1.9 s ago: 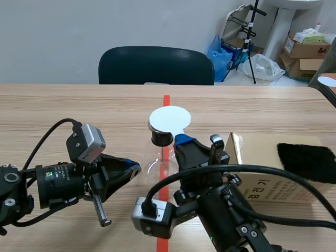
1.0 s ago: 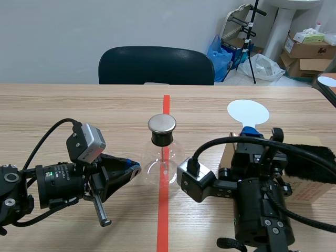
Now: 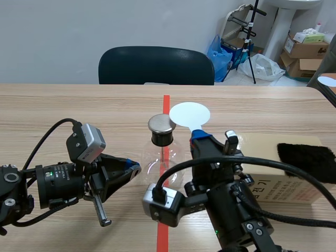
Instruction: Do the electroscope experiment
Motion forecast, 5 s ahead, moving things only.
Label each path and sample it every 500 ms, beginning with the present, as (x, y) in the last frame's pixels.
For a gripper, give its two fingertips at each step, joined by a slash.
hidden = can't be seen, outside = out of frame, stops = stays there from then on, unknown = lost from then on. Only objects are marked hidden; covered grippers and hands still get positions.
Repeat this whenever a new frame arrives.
white round paddle with red tape: (191, 122) (175, 125) (168, 126) (174, 124) (181, 122) (197, 121) (228, 119) (226, 118) (182, 122) (165, 127) (165, 127)
robot's right gripper: (198, 139)/(198, 138) (174, 144)/(174, 143) (174, 143)/(174, 143) (174, 143)/(174, 143) (174, 143)/(174, 143) (207, 134)/(207, 134) (244, 133)/(245, 132) (231, 132)/(231, 132) (186, 139)/(186, 139) (174, 143)/(174, 143) (174, 143)/(174, 143)

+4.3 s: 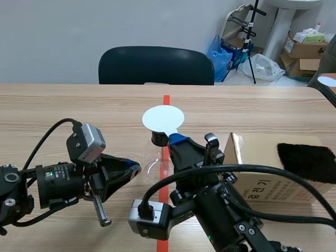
white round paddle with red tape: (165, 127) (165, 127) (165, 127) (165, 127) (177, 124) (207, 118) (235, 117) (240, 117) stops
robot's right gripper: (174, 143)/(174, 143) (174, 143)/(174, 143) (174, 143)/(174, 143) (174, 143)/(174, 143) (174, 143)/(174, 143) (205, 135)/(205, 134) (237, 132)/(237, 132) stops

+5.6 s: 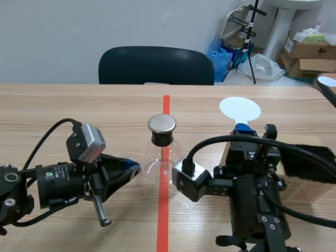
white round paddle with red tape: (240, 117) (240, 117) (240, 117) (240, 117) (239, 117) (249, 121) (267, 129) (276, 138) (271, 154) (264, 165) (262, 166)
robot's left gripper: (140, 168)/(140, 168) (140, 168)/(140, 168) (140, 168)/(140, 168) (140, 168)/(140, 168) (140, 168)/(140, 168) (140, 168)/(140, 168) (131, 178)/(131, 178) (111, 193)/(111, 193) (102, 148)/(118, 233) stops
robot's right gripper: (239, 132)/(239, 132) (239, 132)/(239, 132) (239, 132)/(239, 132) (239, 132)/(239, 132) (238, 132)/(239, 132) (251, 116)/(251, 116) (287, 123)/(287, 122) (281, 159)/(282, 158) (273, 170)/(274, 169) (267, 181)/(268, 181) (261, 183)/(266, 175)

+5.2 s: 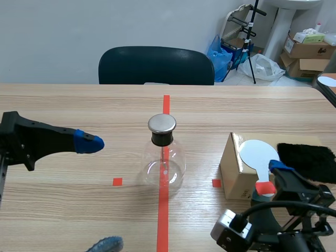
robot's right gripper: (257, 189)/(272, 168) (255, 196)/(281, 160) (255, 196)/(281, 160) (255, 196)/(281, 160) (255, 196)/(281, 160) (255, 196)/(281, 160) (255, 196)/(282, 160) (255, 196)/(282, 160) (255, 196)/(282, 160) (255, 196)/(282, 160) (252, 215)/(286, 177)

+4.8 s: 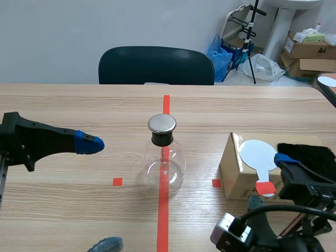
robot's left gripper: (102, 149)/(118, 234) (96, 136)/(118, 209) (82, 92)/(129, 135) (70, 85)/(123, 119) (69, 87)/(121, 120) (69, 87)/(121, 120) (69, 87)/(121, 120) (70, 88)/(122, 124) stops
robot's right gripper: (252, 199)/(277, 163) (267, 222)/(324, 182) (245, 200)/(308, 146) (243, 163)/(295, 112) (234, 149)/(285, 101) stops

